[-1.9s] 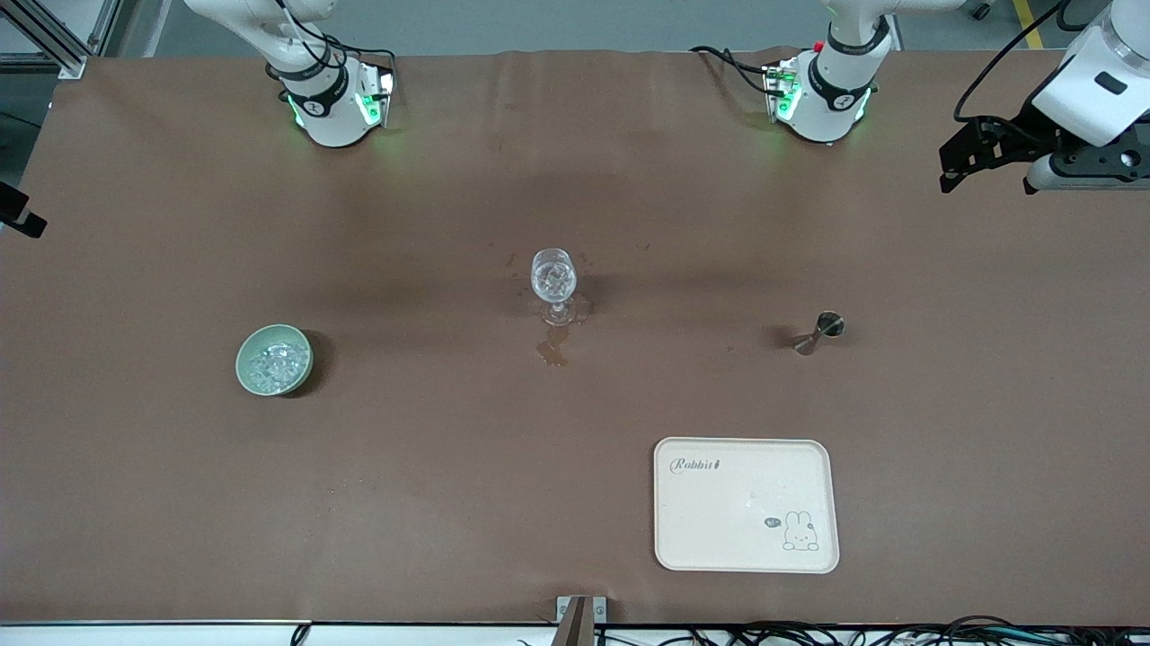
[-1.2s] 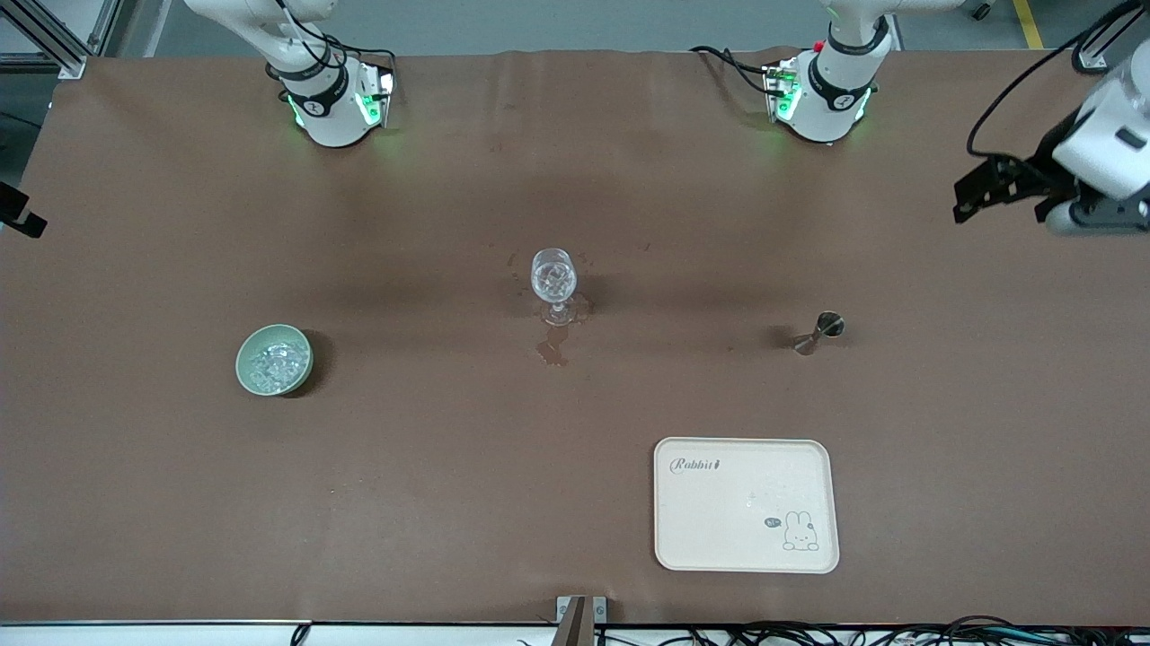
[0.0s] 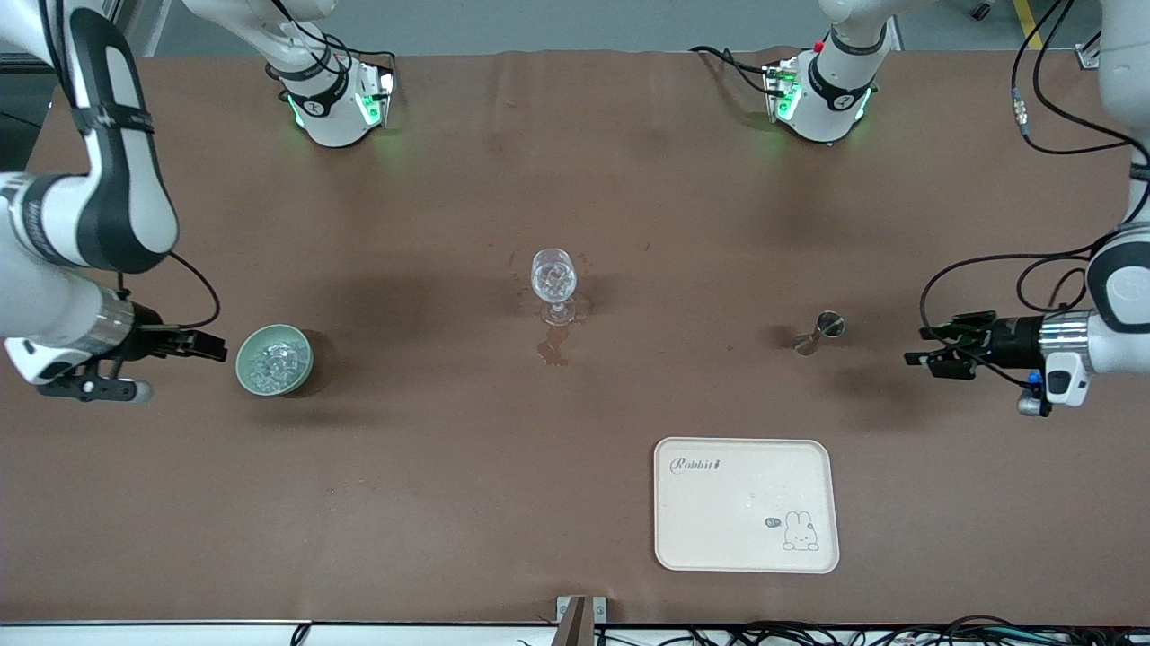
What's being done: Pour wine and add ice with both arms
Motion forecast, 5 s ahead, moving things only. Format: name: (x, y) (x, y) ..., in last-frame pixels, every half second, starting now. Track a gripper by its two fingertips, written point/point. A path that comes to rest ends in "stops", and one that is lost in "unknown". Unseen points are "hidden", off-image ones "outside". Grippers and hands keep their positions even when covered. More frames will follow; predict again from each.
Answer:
metal jigger: (819, 334) (819, 334) (819, 334) (818, 334) (813, 334) (814, 334) (816, 334) (816, 334) (814, 334) (812, 335) (799, 348)
clear ice cube: (286, 353) (286, 353) (286, 353) (286, 353) (286, 353) (286, 353) (286, 353) (286, 353) (286, 353) (286, 353) (208, 337)
robot's left gripper: (908, 358)/(923, 334) (864, 361)/(870, 334) (835, 367)/(838, 341) (817, 362)/(820, 337) (811, 360)/(816, 335) (811, 358)/(816, 333) (810, 354)/(815, 332) (809, 349)/(815, 330) (805, 346)/(810, 328) (805, 340)/(807, 331) (799, 349)/(802, 339)
robot's right gripper: (165, 351)/(220, 355) (222, 358)/(270, 361) (251, 359)/(286, 359) (257, 356)/(285, 355) (262, 352)/(288, 351) (267, 350)/(287, 349) (266, 352)/(286, 352) (266, 353)/(287, 353) (268, 356)/(285, 355) (271, 354)/(283, 354) (225, 355)/(239, 356)

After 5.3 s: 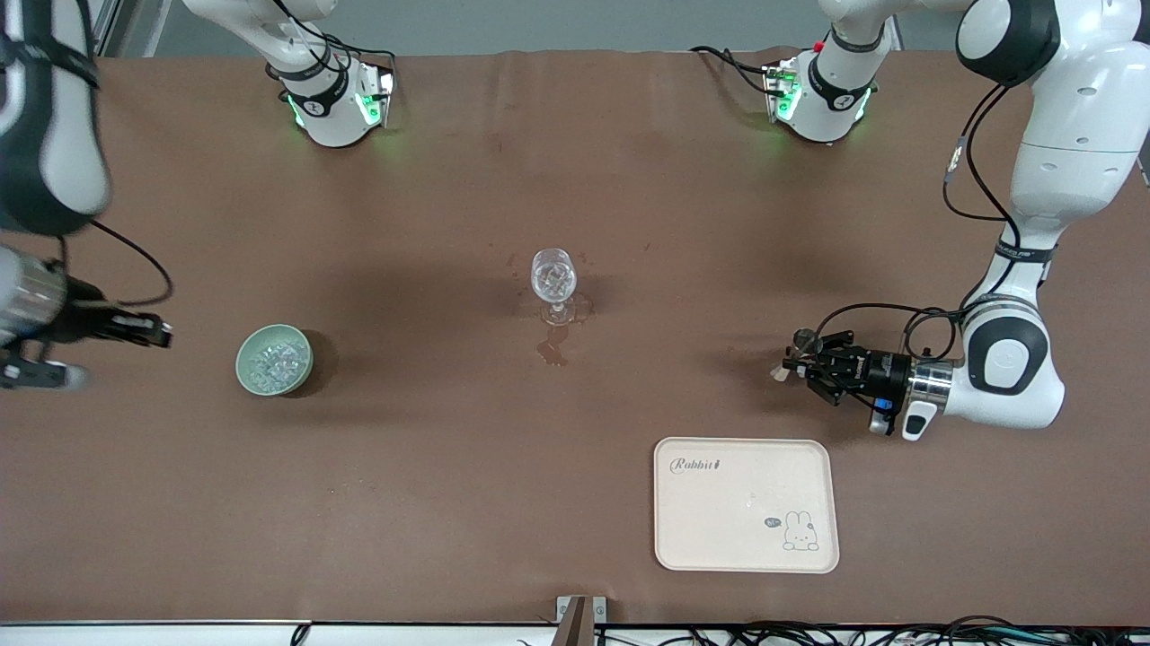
metal jigger: (792, 355) (734, 360) (676, 335) (619, 311) (576, 290) (573, 278) (574, 273) (578, 273) stops
clear ice cube: (167, 328) (70, 239) stops
robot's left gripper: (784, 361)/(786, 352) (727, 368)/(730, 357) (685, 344)/(689, 332) (622, 318)/(626, 306) (593, 301)/(596, 289) (585, 287)/(588, 276) (587, 285)/(591, 274) (585, 281)/(589, 270) stops
robot's right gripper: (155, 340)/(171, 341) (56, 254)/(75, 255) stops

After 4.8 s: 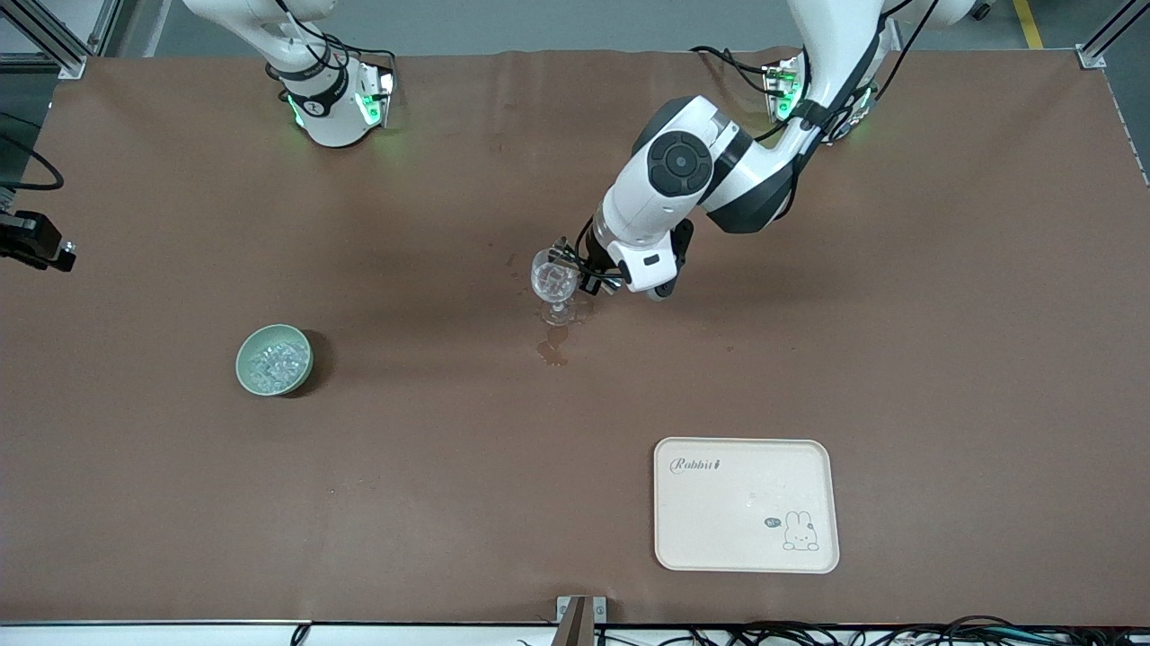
metal jigger: (586, 271) (585, 271) (583, 284) (659, 368) (738, 442) (793, 479) (795, 485) stops
clear ice cube: (68, 246) (71, 246) (126, 248) hidden hidden hidden hidden hidden hidden hidden hidden
robot's left gripper: (584, 276)/(588, 265) (584, 277)/(588, 267) (591, 289)/(595, 278) (648, 366)/(649, 352) (740, 461)/(736, 447) (788, 488)/(783, 476) (795, 502)/(789, 490) (788, 502)/(782, 491) (793, 513)/(776, 474) (824, 506)/(817, 456) (851, 490)/(856, 442)
robot's right gripper: (54, 262)/(74, 264) (55, 263)/(75, 264) (116, 262)/(136, 265) (278, 234)/(297, 237) (442, 241)/(460, 243) (504, 270)/(520, 272) (529, 263)/(544, 265) (539, 259)/(553, 261) (544, 259)/(558, 260) (540, 261)/(557, 263) (529, 263)/(563, 268)

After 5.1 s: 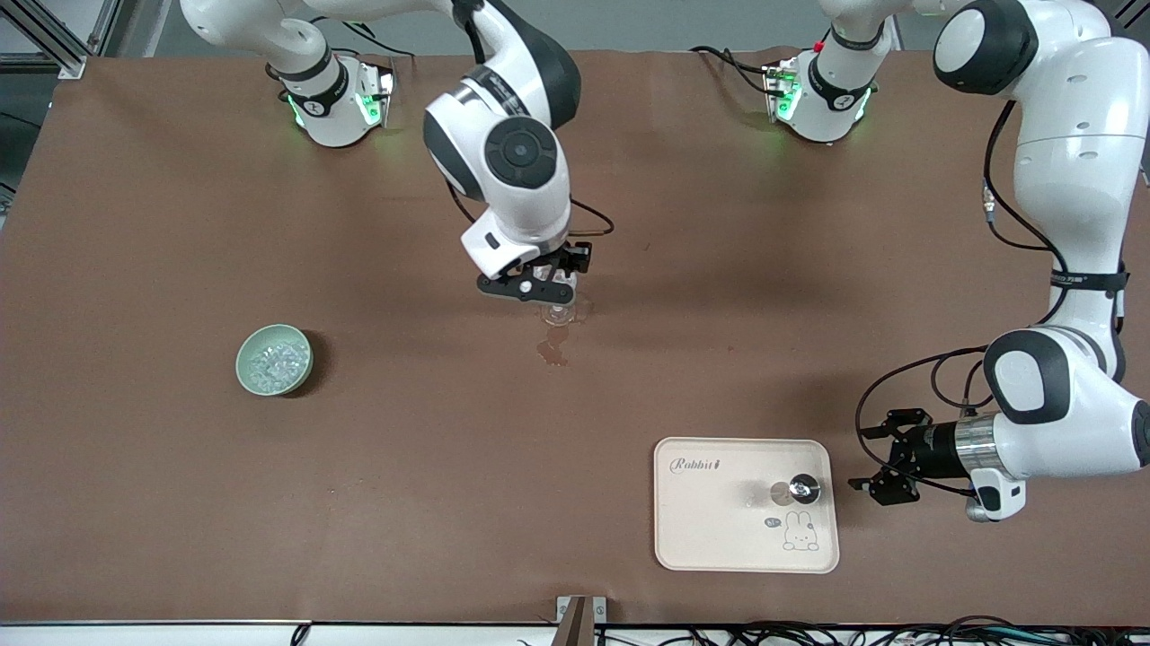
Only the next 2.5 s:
robot's left gripper: (853, 483)/(864, 437) (907, 452)/(952, 423) (1005, 357)/(1087, 344) (988, 250)/(1069, 244) (958, 195)/(1036, 193) (944, 194)/(1019, 193)
robot's right gripper: (523, 265)/(567, 271) (341, 285)/(408, 297) (98, 268)/(172, 290) outside/(68, 250) (2, 240)/(80, 253) (6, 237)/(84, 250)

